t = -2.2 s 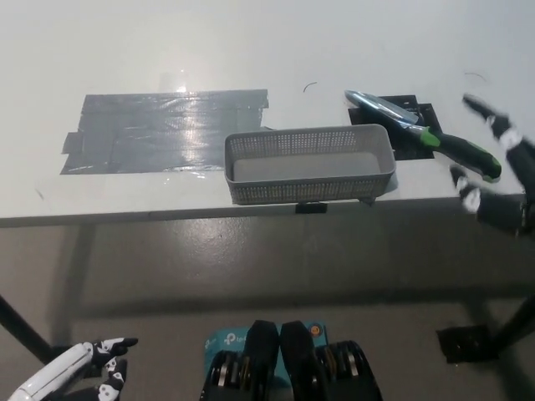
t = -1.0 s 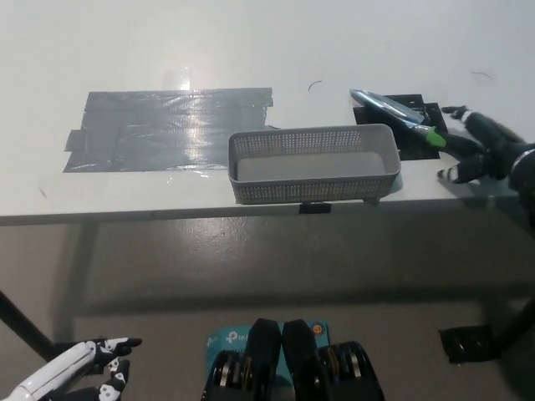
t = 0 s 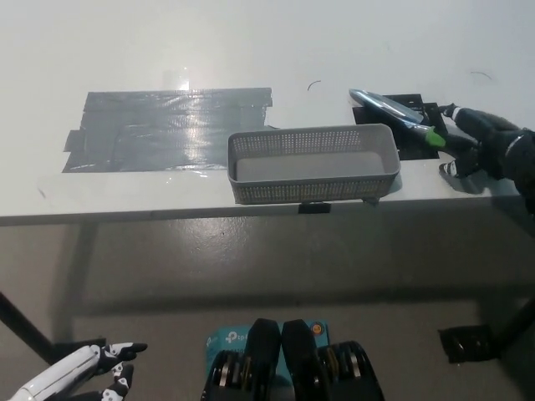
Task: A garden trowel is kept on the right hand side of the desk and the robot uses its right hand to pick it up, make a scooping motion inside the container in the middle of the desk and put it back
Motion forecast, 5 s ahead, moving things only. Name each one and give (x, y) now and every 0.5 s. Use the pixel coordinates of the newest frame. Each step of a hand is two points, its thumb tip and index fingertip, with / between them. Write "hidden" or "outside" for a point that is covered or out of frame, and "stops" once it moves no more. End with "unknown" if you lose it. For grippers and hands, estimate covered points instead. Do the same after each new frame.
left robot hand: (130, 365)/(148, 346) (131, 364)/(148, 345) (133, 362)/(150, 342) (137, 362)/(155, 343) (141, 362)/(160, 343) (145, 360)/(163, 341) (150, 355)/(169, 335) (153, 343)/(173, 324) (153, 343)/(173, 323) (151, 345)/(171, 325) (151, 348)/(172, 329)
right robot hand: (440, 168)/(429, 109) (473, 170)/(472, 117) (473, 168)/(469, 117) (471, 164)/(463, 120) (458, 159)/(447, 125) (441, 156)/(433, 129) (446, 156)/(440, 130) (441, 156)/(435, 125) (441, 159)/(436, 125) (443, 162)/(439, 125) (446, 165)/(448, 128)

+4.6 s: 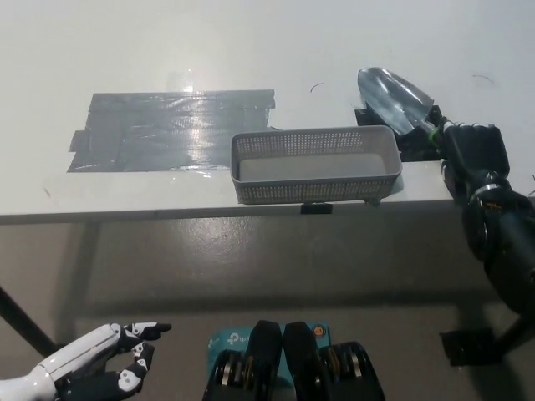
garden trowel with black and green handle: (428, 126) (427, 129) (471, 105) (487, 59) (470, 54) (460, 90) (456, 106) (447, 88) (423, 96) (432, 99) (428, 113)
left robot hand: (151, 346)/(172, 327) (151, 348)/(172, 329) (149, 358)/(169, 340) (145, 363)/(165, 344) (142, 364)/(163, 345) (141, 363)/(161, 345) (140, 362)/(160, 344) (140, 360)/(160, 342) (140, 355)/(160, 336) (142, 354)/(161, 335) (146, 351)/(166, 333)
right robot hand: (443, 162)/(441, 124) (446, 166)/(450, 129) (495, 142)/(494, 106) (516, 97)/(515, 58) (507, 82)/(500, 47) (505, 105)/(489, 74) (504, 115)/(485, 85) (495, 98)/(478, 69) (478, 100)/(457, 72) (486, 102)/(465, 76) (480, 114)/(458, 89)

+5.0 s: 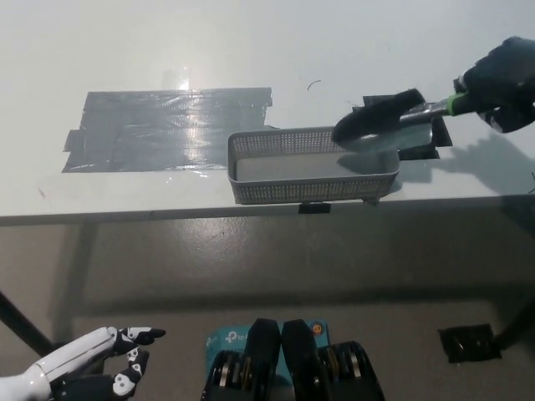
garden trowel with black and green handle: (428, 113) (418, 134) (408, 143) (368, 158) (355, 160) (346, 154) (330, 120) (343, 69) (392, 56) (436, 104) (438, 130)
left robot hand: (146, 351)/(166, 333) (149, 347)/(169, 328) (154, 346)/(174, 326) (157, 342)/(178, 322) (165, 349)/(186, 329) (169, 356)/(190, 336) (169, 369)/(190, 350) (166, 384)/(186, 365) (159, 397)/(179, 378) (152, 399)/(171, 384) (146, 399)/(165, 383)
right robot hand: (480, 114)/(458, 89) (466, 132)/(435, 110) (457, 141)/(431, 120) (412, 162)/(392, 143) (398, 166)/(379, 147) (391, 158)/(374, 136) (370, 140)/(354, 107) (381, 101)/(368, 81) (429, 92)/(418, 78) (469, 138)/(460, 124) (469, 160)/(461, 145)

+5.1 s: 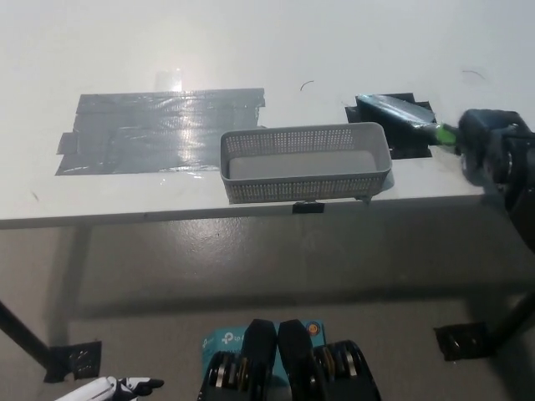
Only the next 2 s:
right robot hand: (466, 160)/(458, 143) (452, 170)/(447, 119) (497, 157)/(481, 90) (483, 223)/(473, 164) (451, 345)/(445, 297)

